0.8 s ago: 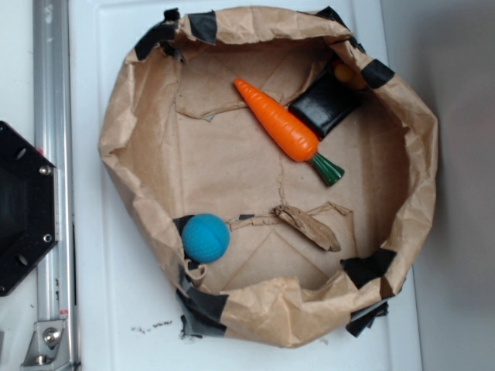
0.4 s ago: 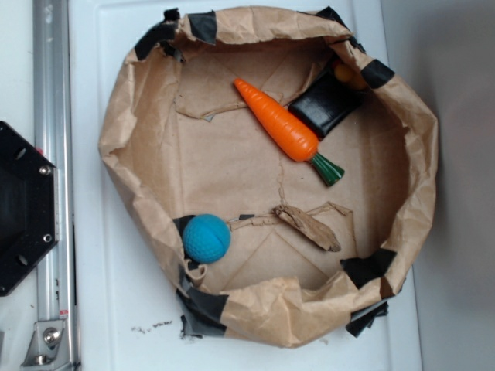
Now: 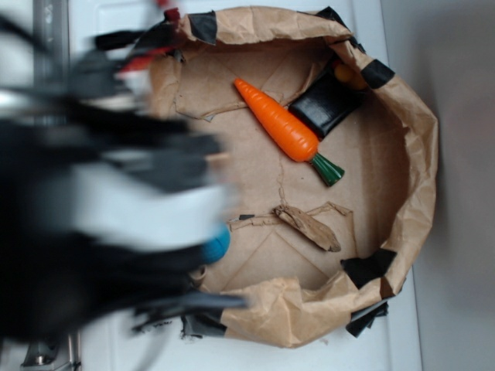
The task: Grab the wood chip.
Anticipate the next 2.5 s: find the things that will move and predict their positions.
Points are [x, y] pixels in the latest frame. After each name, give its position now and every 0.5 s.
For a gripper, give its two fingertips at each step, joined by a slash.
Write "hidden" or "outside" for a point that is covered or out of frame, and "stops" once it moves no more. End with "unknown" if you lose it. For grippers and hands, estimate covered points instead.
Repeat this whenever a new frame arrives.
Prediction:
black robot gripper: [213, 151]/[205, 251] [243, 141]/[237, 233] [274, 131]/[269, 216] [294, 147]/[287, 219] [308, 181]/[295, 235] [319, 207]/[302, 249]

